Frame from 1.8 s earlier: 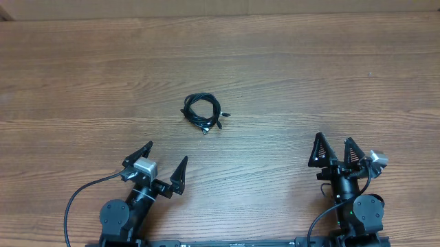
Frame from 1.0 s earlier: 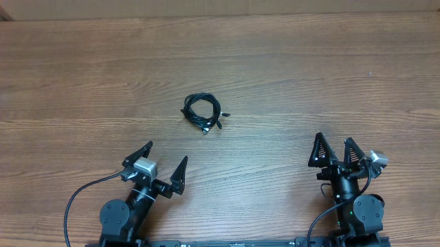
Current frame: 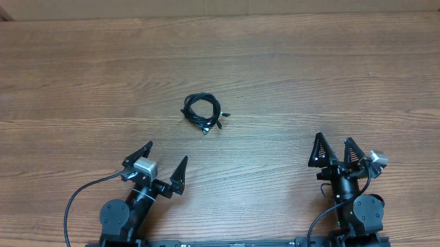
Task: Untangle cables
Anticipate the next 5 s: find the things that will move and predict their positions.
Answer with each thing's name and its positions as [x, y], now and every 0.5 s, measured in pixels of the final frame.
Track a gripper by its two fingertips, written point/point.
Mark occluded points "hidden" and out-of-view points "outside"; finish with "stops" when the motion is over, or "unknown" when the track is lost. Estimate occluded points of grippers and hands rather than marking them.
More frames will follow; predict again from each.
robot's left gripper: [152, 144]/[185, 156] [152, 144]/[185, 156] [152, 144]/[185, 156] [152, 144]/[185, 156] [152, 144]/[185, 156] [152, 144]/[185, 156] [152, 144]/[185, 156] [145, 145]/[180, 158] [116, 147]/[161, 163] [136, 109]/[176, 117] [178, 101]/[179, 101]

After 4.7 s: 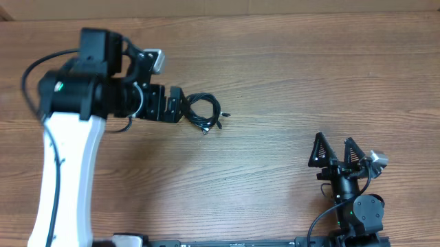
coiled black cable bundle: [203, 113] [203, 113] [203, 113] [203, 117] [203, 122] [205, 129] [210, 132] [214, 135] [217, 137] stops
robot's left gripper: [153, 104]/[188, 107] [182, 96]/[182, 96] [177, 108]/[200, 98] [190, 115]/[194, 114] [198, 146]/[198, 146] [216, 155]/[216, 155] [222, 149]/[227, 149] [232, 152]/[237, 152] [238, 152]/[243, 152] stops

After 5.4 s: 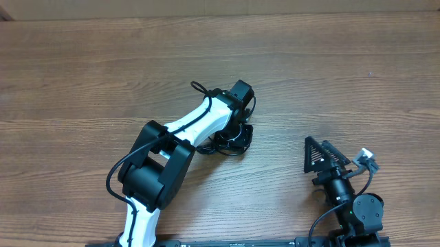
robot's left gripper: [240, 151]/[242, 151] [241, 151]/[243, 151] [245, 156]/[245, 156] [216, 119]/[223, 120] [184, 133]/[199, 133] [189, 146]/[201, 145] [193, 144]/[203, 143] [195, 144]/[202, 143] stops
robot's right gripper: [308, 140]/[322, 142] [318, 140]/[344, 150] [288, 135]/[318, 151] [279, 141]/[306, 158] [277, 139]/[305, 156] [265, 142]/[288, 154] [250, 143]/[271, 153] [249, 145]/[263, 153] [250, 147]/[257, 152] [251, 148]/[255, 150] [253, 149]/[253, 150]

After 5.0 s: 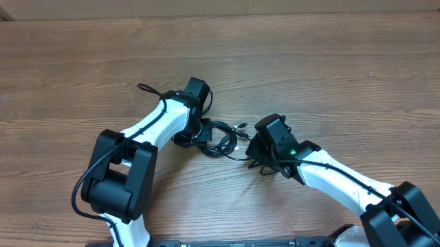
coiled black cable bundle: [222, 139] [222, 139] [221, 139] [223, 141] [224, 142] [228, 142] [225, 166] [225, 168] [225, 170] stops
robot's left gripper: [197, 144]/[203, 143] [197, 144]/[203, 143] [197, 144]/[203, 143] [197, 144]/[203, 143] [199, 144]/[204, 143] [201, 144]/[205, 143] [202, 162]/[203, 162] [203, 165]/[212, 164] [204, 164]/[213, 162] [213, 142]/[218, 142] [205, 149]/[213, 148]
robot's right gripper: [253, 149]/[253, 150] [250, 148]/[255, 152] [241, 150]/[255, 156] [244, 147]/[251, 149] [261, 145]/[261, 145] [276, 130]/[276, 130] [276, 125]/[277, 125] [262, 142]/[272, 142] [248, 161]/[258, 162] [235, 159]/[244, 161] [231, 159]/[245, 163]

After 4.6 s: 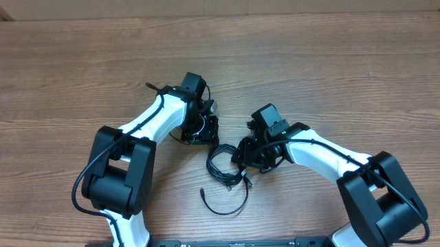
robot's left gripper: [212, 143]/[218, 142] [205, 150]/[213, 149] [210, 154]/[216, 154] [208, 154]/[216, 154] [207, 154]/[216, 154] [208, 154]/[217, 154] [207, 155]/[216, 155] [206, 155]/[216, 155] [202, 156]/[217, 157] [207, 156]/[214, 157] [212, 157]/[212, 157]
robot's right gripper: [234, 161]/[244, 163] [231, 159]/[245, 163] [231, 159]/[245, 164] [230, 159]/[245, 164] [230, 159]/[245, 164] [230, 159]/[245, 164] [229, 159]/[245, 164] [228, 158]/[245, 164] [222, 156]/[248, 164] [231, 160]/[245, 164] [237, 164]/[240, 164]

